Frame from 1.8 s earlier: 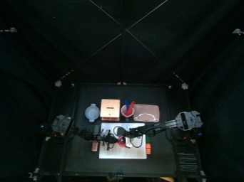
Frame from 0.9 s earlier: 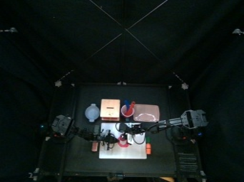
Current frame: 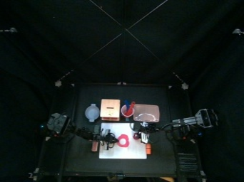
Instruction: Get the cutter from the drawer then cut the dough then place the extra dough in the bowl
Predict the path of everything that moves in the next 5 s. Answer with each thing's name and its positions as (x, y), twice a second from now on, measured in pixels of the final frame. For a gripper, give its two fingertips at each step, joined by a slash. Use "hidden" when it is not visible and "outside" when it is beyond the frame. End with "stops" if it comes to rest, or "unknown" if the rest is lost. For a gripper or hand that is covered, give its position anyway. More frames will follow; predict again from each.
left gripper: (119, 141)/(119, 140) (119, 141)/(119, 140) (120, 140)/(120, 139) (121, 140)/(121, 136) (122, 141)/(122, 134) (122, 142)/(121, 133) (121, 141)/(121, 131) (121, 140)/(121, 130) (122, 142)/(123, 133) (122, 142)/(123, 134) (122, 142)/(123, 136)
right gripper: (136, 137)/(136, 133) (137, 137)/(136, 133) (137, 137)/(136, 133) (136, 136)/(136, 129) (135, 134)/(136, 126) stops

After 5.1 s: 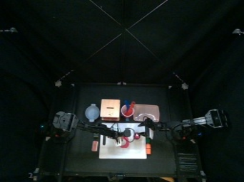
pink dough: (124, 141) (124, 141) (124, 139) (115, 128) (105, 117) (99, 113) (96, 113) (93, 113) stops
left gripper: (122, 142)/(123, 137) (122, 141)/(123, 138) (122, 139)/(123, 137) (113, 128)/(113, 126) (103, 118)/(103, 116) (98, 113)/(97, 111) (96, 113)/(95, 111) (94, 112)/(93, 111) (93, 112)/(92, 110) (93, 112)/(92, 110) (92, 112)/(90, 109)

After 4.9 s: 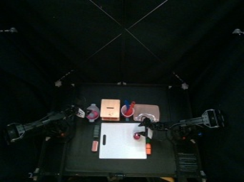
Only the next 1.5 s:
left gripper: (92, 112)/(90, 109) (94, 112)/(88, 106) (93, 121)/(94, 111) (100, 130)/(102, 118)
right gripper: (136, 133)/(138, 126) (135, 132)/(135, 124) (133, 131)/(134, 122) (135, 130)/(136, 120)

